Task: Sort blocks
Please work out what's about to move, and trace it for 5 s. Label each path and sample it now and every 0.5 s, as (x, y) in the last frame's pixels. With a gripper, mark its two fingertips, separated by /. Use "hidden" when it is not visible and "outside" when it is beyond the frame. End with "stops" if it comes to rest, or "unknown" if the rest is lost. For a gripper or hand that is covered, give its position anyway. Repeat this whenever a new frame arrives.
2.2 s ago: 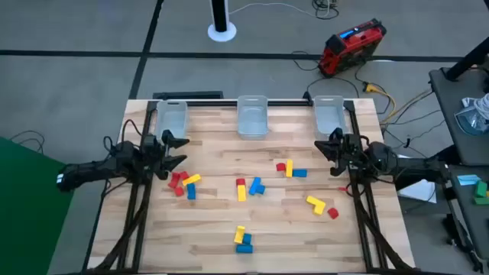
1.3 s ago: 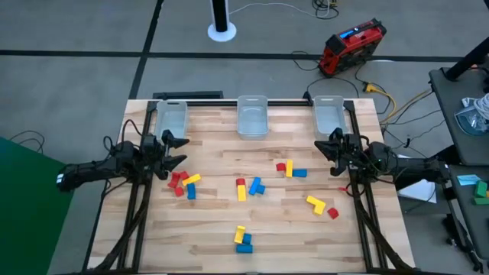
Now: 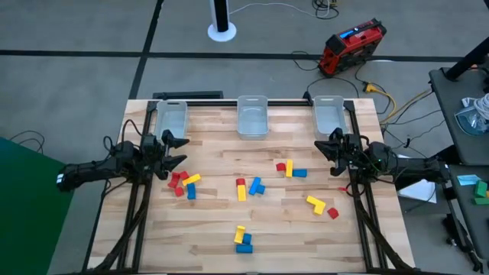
left gripper: (189, 141)/(186, 157) (189, 141)/(186, 157) (181, 135)/(175, 147) (167, 129)/(162, 141) (174, 127)/(168, 137) (189, 146)/(183, 149) (184, 165)/(174, 169) (181, 171)/(169, 174) (181, 175)/(167, 176) stops
right gripper: (315, 142)/(318, 147) (322, 133)/(325, 138) (322, 118)/(325, 124) (319, 110)/(321, 116) (319, 107)/(321, 112) (318, 95)/(321, 101) (315, 99)/(321, 108) (318, 102)/(325, 112) (321, 103)/(329, 112) stops

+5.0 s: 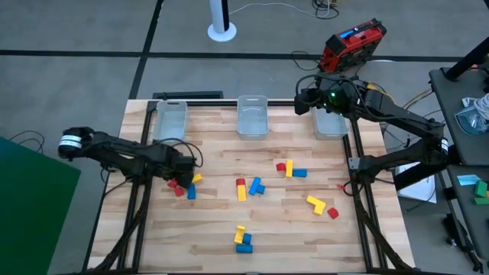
red cylinder block: (174, 180) (174, 180) (174, 180) (174, 179) (173, 178) hidden (170, 118) (172, 121) (176, 126) stops
left gripper: (181, 179)/(167, 178) (181, 180)/(168, 178) (180, 181)/(169, 179) (178, 181)/(170, 178) (177, 171)/(169, 168) (175, 144)/(166, 142) (174, 122)/(165, 120) (176, 117)/(165, 116) (179, 117)/(165, 115) (180, 122)/(165, 121) (180, 136)/(167, 134)

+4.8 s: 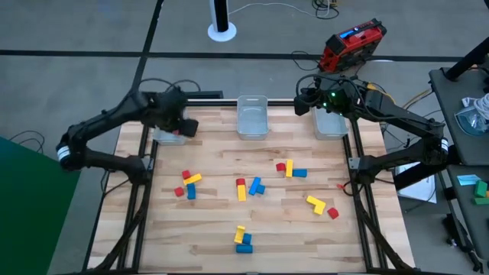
yellow rectangular block: (241, 192) (241, 192) (241, 192) (241, 192) (241, 192) (241, 192) (241, 192) (242, 192) (243, 191) (242, 183) (268, 130)
left gripper: (180, 131)/(165, 128) (182, 145)/(169, 144) (182, 141)/(168, 142) (182, 137)/(168, 141) (176, 137)/(171, 127) (176, 136)/(171, 126) (175, 135)/(170, 125) (175, 135)/(170, 125) (175, 134)/(170, 124) (176, 133)/(171, 123) (180, 132)/(175, 123)
right gripper: (321, 103)/(329, 112) (316, 102)/(326, 110) (285, 127)/(297, 132) (254, 152)/(267, 154) (238, 178)/(252, 179) (235, 191)/(249, 191) (235, 193)/(248, 193) (236, 193)/(248, 193) (238, 192)/(247, 191) (238, 183)/(247, 183) (264, 130)/(274, 129)

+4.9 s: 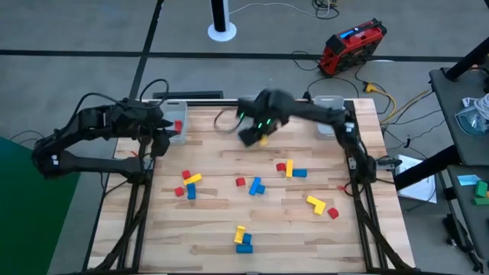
yellow rectangular block: (262, 137) (293, 102) (317, 111) (327, 115) (324, 121) stops
left gripper: (179, 133)/(173, 123) (187, 131)/(180, 122) (187, 127)/(178, 120) (186, 124)/(177, 118) (182, 126)/(171, 129) (192, 136)/(180, 143) (213, 152)/(200, 157) (233, 167)/(220, 171) (242, 175)/(232, 180) (242, 177)/(237, 185) (243, 180)/(242, 190)
right gripper: (258, 137)/(267, 136) (289, 102)/(299, 101) (312, 109)/(322, 108) (322, 113)/(333, 112) (320, 112)/(335, 110) (318, 114)/(334, 111) (316, 118)/(332, 116) (315, 123)/(330, 120) stops

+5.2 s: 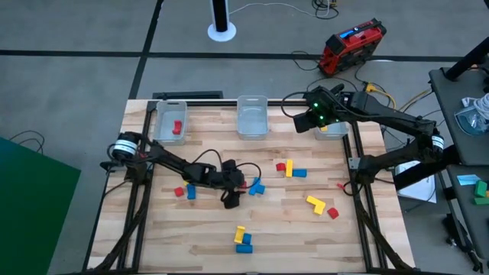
red cube: (241, 183) (241, 184) (235, 177) (215, 146) (178, 121) hidden hidden hidden hidden (167, 127) (167, 127)
left gripper: (243, 181)/(244, 192) (242, 181)/(242, 191) (237, 173)/(234, 183) (216, 141)/(213, 150) (179, 118)/(175, 125) (175, 115)/(169, 122) (175, 116)/(165, 124) (174, 120)/(165, 130) (178, 135)/(167, 144) (183, 153)/(172, 160) (189, 159)/(178, 165)
right gripper: (314, 125)/(329, 123) (314, 125)/(329, 123) (314, 125)/(329, 123) (312, 125)/(327, 122) (306, 125)/(321, 123) (301, 128)/(316, 126) (301, 128)/(316, 126) (301, 128)/(316, 126) (301, 128)/(315, 126) (302, 132)/(316, 129) (307, 149)/(324, 144)

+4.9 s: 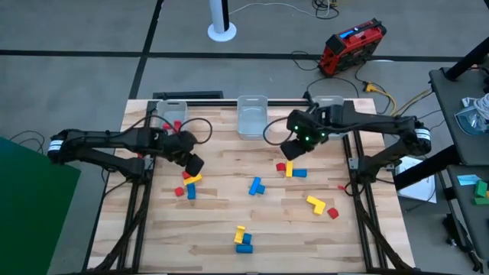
yellow cylinder block: (289, 168) (289, 168) (289, 168) (290, 168) (290, 169) (291, 169) (294, 152) (297, 134) (318, 120) (323, 119) (322, 121)
right gripper: (306, 148)/(322, 143) (309, 154)/(328, 150) (297, 160)/(319, 154) (294, 162)/(311, 157) (290, 164)/(303, 161) (287, 167)/(296, 165) (290, 149)/(299, 148) (293, 131)/(302, 131) (313, 117)/(322, 116) (318, 112)/(332, 110) (314, 115)/(332, 112)

